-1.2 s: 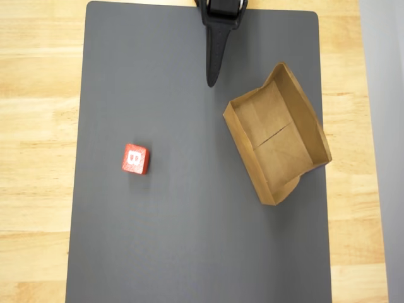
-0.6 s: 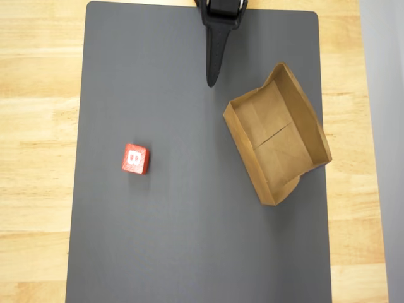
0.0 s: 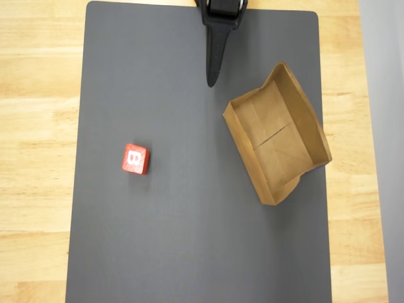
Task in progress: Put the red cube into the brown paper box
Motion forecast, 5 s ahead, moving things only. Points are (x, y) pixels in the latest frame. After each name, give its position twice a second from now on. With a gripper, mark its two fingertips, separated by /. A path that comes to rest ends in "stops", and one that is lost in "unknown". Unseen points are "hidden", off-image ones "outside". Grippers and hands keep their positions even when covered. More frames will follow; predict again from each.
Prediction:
black robot gripper: (211, 86)/(210, 83) (211, 86)/(210, 83) (211, 86)/(210, 83) (211, 86)/(210, 83) (211, 86)/(210, 83) (200, 85)/(200, 82) (187, 85)/(187, 81) (165, 100)/(167, 94) (130, 151)/(140, 123) (121, 178)/(134, 135) (127, 175)/(138, 138)

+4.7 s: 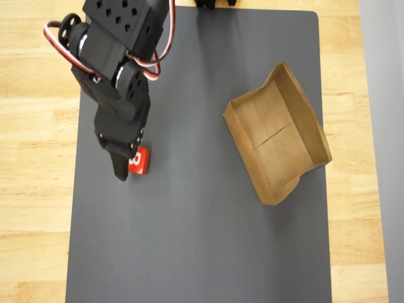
red cube with letter B: (136, 159) (138, 154) (151, 151) (173, 151) (200, 147) (234, 138) (269, 129) (272, 144) (271, 193) stops
brown paper box: (277, 134) (277, 134) (277, 134) (277, 134) (277, 134) (277, 134) (277, 134) (277, 137) (276, 148) stops
black robot gripper: (123, 180)/(136, 136) (130, 172)/(139, 139) (146, 170)/(153, 139) (169, 171)/(174, 138) (198, 168)/(198, 135) (238, 156)/(227, 127) (277, 145)/(256, 119) (283, 143)/(259, 124) (275, 138)/(253, 124) (222, 107)/(221, 102) (209, 90)/(209, 86)

